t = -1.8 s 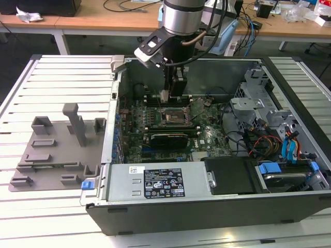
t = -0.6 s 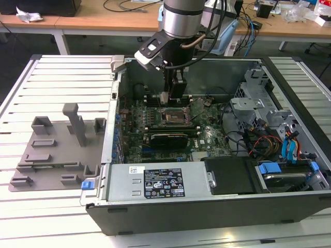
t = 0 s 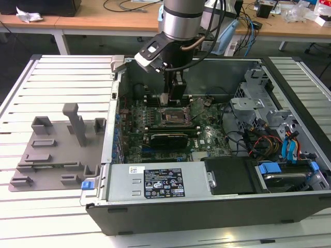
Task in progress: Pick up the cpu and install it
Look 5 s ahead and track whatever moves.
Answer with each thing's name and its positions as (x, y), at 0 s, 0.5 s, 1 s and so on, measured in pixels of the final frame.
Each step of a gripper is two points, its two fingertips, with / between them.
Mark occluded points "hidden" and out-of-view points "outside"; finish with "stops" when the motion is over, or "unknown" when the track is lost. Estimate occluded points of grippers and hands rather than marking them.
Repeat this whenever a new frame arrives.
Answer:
square silver CPU: (168, 99) (169, 99) (170, 100) (170, 101) (170, 102) (170, 103) (170, 104) (170, 106) (171, 107) stops
gripper: (170, 109)/(168, 98) (170, 109)/(168, 98) (173, 110)/(170, 99) (173, 111)/(170, 100) (173, 112)/(170, 101) (173, 113)/(170, 102) (173, 114)/(170, 103) (173, 115)/(170, 104) (173, 116)/(170, 105) stops

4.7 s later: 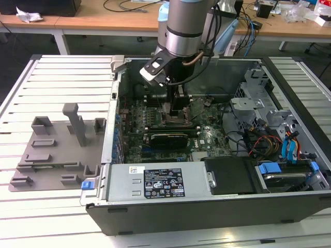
square silver CPU: (170, 108) (171, 109) (171, 110) (172, 111) (172, 112) (172, 114) stops
gripper: (172, 118)/(170, 107) (173, 119)/(170, 108) (174, 119)/(171, 108) (174, 121)/(171, 110) (174, 122)/(171, 112) (174, 123)/(171, 113) stops

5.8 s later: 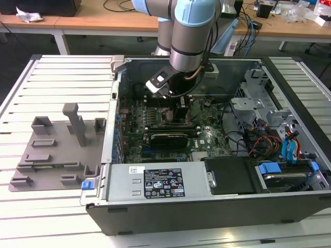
gripper: (175, 125)/(173, 114) (176, 124)/(173, 112) (175, 120)/(174, 111) (175, 112)/(175, 112) (176, 106)/(176, 106) (176, 104)/(176, 104) (176, 101)/(176, 101) (177, 99)/(177, 99) (177, 99)/(177, 98) (181, 99)/(181, 98) (191, 98)/(191, 98)

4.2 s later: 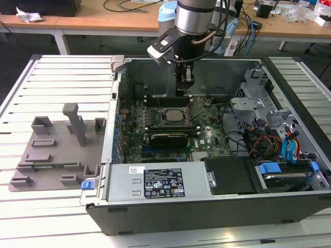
gripper: (178, 99)/(178, 98) (185, 99)/(185, 98) (194, 98)/(194, 98) (201, 98)/(201, 98) (206, 99)/(206, 99) (207, 102)/(207, 102) (207, 105)/(207, 105) (206, 108)/(206, 107) (203, 108)/(203, 107) (199, 108)/(199, 107) (197, 108)/(197, 108)

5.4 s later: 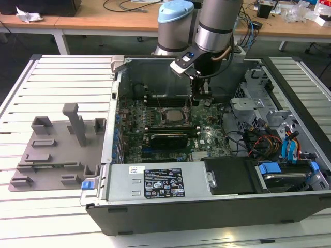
hinged metal CPU socket cover: (188, 107) (180, 112) (175, 115) stops
gripper: (193, 108)/(193, 108) (189, 108)/(189, 108) (185, 108)/(185, 108) (180, 108)/(180, 108) (178, 108)/(178, 108) (174, 108)/(174, 108) (171, 108)/(171, 108) (166, 108)/(166, 108) (163, 108)/(163, 108) (159, 108)/(159, 108) (155, 109)/(155, 108)

